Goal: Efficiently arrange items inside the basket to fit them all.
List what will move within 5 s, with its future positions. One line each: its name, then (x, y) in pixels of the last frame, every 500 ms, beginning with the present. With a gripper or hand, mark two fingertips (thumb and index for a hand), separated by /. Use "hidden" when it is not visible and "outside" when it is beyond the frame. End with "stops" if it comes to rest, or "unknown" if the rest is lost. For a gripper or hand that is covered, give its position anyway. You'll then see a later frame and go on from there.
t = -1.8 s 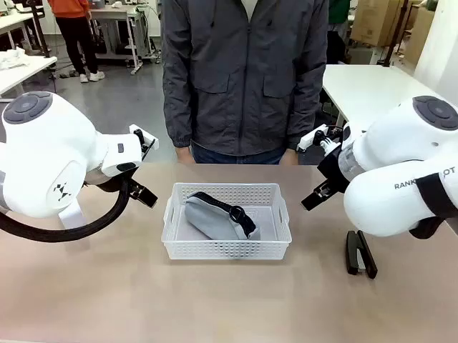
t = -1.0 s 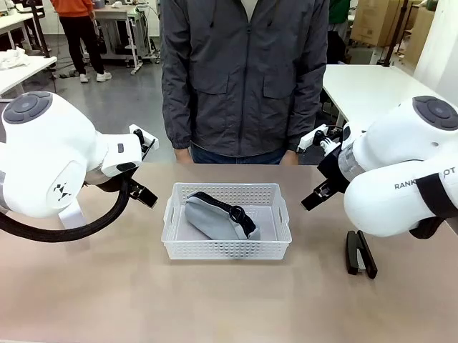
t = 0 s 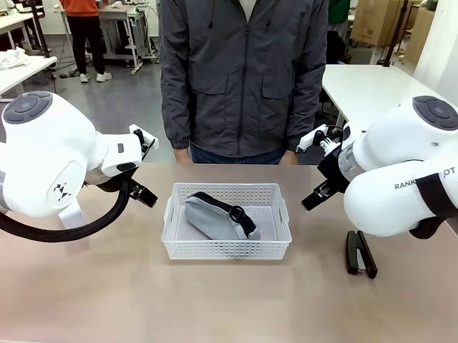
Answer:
grey pencil pouch with black zipper: (221, 218) (221, 218) (221, 218) (237, 215) (253, 212) (262, 212) stops
hand on the left: (193, 170)/(189, 180) (193, 170)/(189, 180) (202, 156)/(198, 162) (222, 164)/(218, 171) (243, 172)/(238, 180) (251, 170)/(247, 178) (222, 163)/(219, 172) (181, 169)/(177, 179) (174, 168)/(170, 179) (178, 167)/(175, 178) (194, 167)/(190, 177)
hand on the right: (278, 171)/(282, 181) (278, 170)/(281, 180) (270, 152)/(273, 161) (265, 170)/(273, 176) (260, 187)/(272, 192) (261, 187)/(274, 195) (270, 171)/(277, 184) (273, 169)/(276, 179) (272, 168)/(275, 178) (271, 169)/(274, 180) (283, 170)/(286, 180)
robot's left gripper: (152, 204)/(127, 188) (166, 204)/(141, 200) (98, 145)/(86, 163) outside outside outside outside outside outside outside (46, 176)/(4, 177)
robot's right gripper: (327, 188)/(303, 205) (326, 196)/(300, 201) (380, 168)/(366, 147) outside outside outside stops

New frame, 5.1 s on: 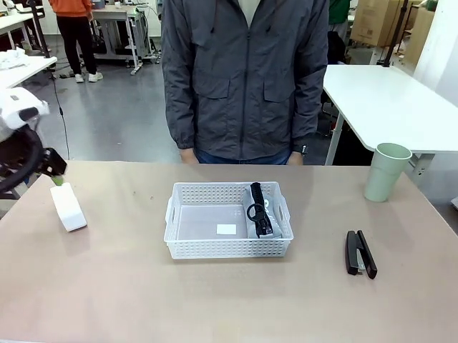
robot's left gripper: (57, 182)/(16, 182) (64, 197)/(26, 196) (66, 198)/(29, 196) (79, 187)/(40, 199) (81, 183)/(43, 200) (83, 190)/(45, 205) (88, 200)/(53, 214) (90, 206)/(56, 219) (90, 206)/(55, 219) (77, 213)/(72, 215) (83, 210)/(65, 217)

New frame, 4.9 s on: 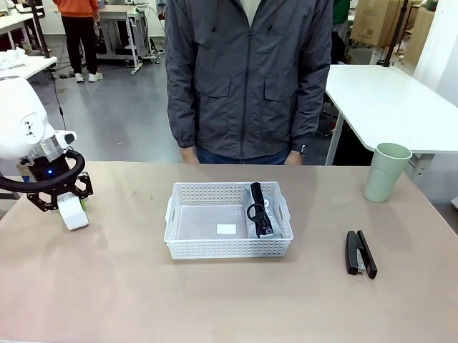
white digital alarm clock: (71, 206) (66, 197) (56, 194) (53, 194) (68, 193) (134, 189) (200, 184) (219, 217) (215, 220) stops
robot's left gripper: (83, 210)/(64, 217) (83, 201)/(64, 206) (69, 211)/(56, 207) (63, 206)/(51, 199) (65, 206)/(53, 200) (134, 177)/(124, 168) (201, 198)/(195, 186) (217, 229)/(216, 215) (212, 232)/(213, 219) (210, 232)/(211, 219) (211, 232)/(213, 215)

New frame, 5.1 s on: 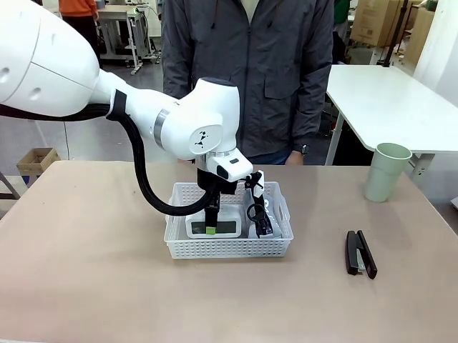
white digital alarm clock: (213, 222) (213, 222) (213, 222) (218, 221) (236, 216) stops
hand on the left: (195, 167)/(190, 178) (193, 166)/(190, 177) (211, 146)/(213, 156) (212, 201)/(202, 212) (223, 203)/(220, 225) (201, 190)/(198, 208) (179, 177)/(176, 190) (168, 169)/(165, 179) (174, 168)/(171, 179) (180, 168)/(176, 179) (193, 167)/(189, 178)
hand on the right: (284, 170)/(287, 180) (283, 167)/(286, 178) (258, 140)/(257, 148) (209, 207)/(221, 220) (228, 193)/(230, 204) (242, 183)/(244, 194) (255, 173)/(258, 184) (264, 168)/(268, 178) (267, 168)/(270, 179) (269, 169)/(273, 179) (278, 170)/(282, 180)
robot's left gripper: (211, 232)/(213, 213) (210, 215)/(212, 193) (135, 162)/(132, 150) (24, 176)/(21, 187) (11, 177)/(15, 192) stops
robot's right gripper: outside outside outside outside outside outside outside outside outside (408, 183)/(371, 168) (384, 209)/(346, 204)

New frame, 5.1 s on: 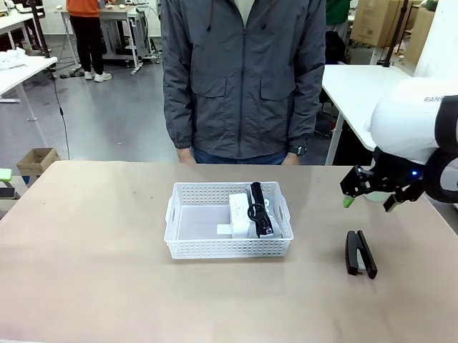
black stapler: (360, 254) (360, 254) (360, 254) (360, 254) (359, 253) (358, 253) (358, 252) (365, 239) (359, 210) (351, 200) (347, 198)
robot's right gripper: (384, 209)/(346, 204) (383, 213)/(344, 207) (376, 247)/(337, 239) (378, 266)/(339, 257) (378, 266)/(338, 257) (371, 267)/(342, 261) (365, 265)/(347, 261) (370, 260)/(353, 258) (365, 219)/(353, 224) (354, 211)/(348, 217) (351, 209)/(345, 217)

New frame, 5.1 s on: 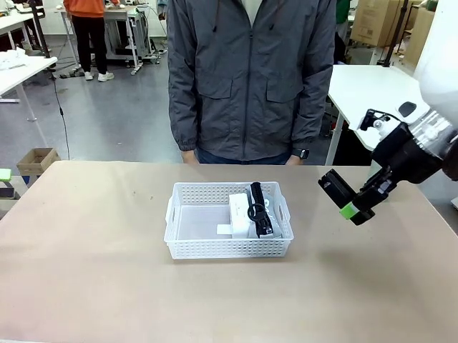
black stapler: (346, 197) (290, 178) (235, 179) (208, 199) (203, 224) (202, 222) (202, 228) stops
hand on the left: (200, 168)/(195, 179) (200, 168)/(195, 179) (200, 168)/(195, 179) (200, 168)/(195, 179) (200, 168)/(195, 179) (199, 168)/(195, 179) (199, 168)/(195, 179) (199, 168)/(195, 179) (199, 166)/(195, 176) (203, 183)/(197, 197) (203, 218)/(193, 239)
hand on the right: (284, 171)/(287, 182) (284, 171)/(287, 182) (284, 171)/(287, 182) (284, 171)/(287, 182) (284, 171)/(287, 182) (284, 171)/(287, 182) (284, 171)/(287, 182) (283, 171)/(286, 182) (278, 167)/(281, 177) (250, 174)/(253, 189) (208, 199)/(212, 221)
robot's right gripper: (349, 208)/(343, 215) (292, 185)/(285, 194) (240, 186)/(231, 192) (215, 206)/(206, 213) (210, 231)/(202, 238) (210, 228)/(201, 235) (212, 227)/(199, 238) (213, 219)/(194, 234) (227, 184)/(206, 192) (329, 174)/(316, 161) (432, 172)/(439, 140)

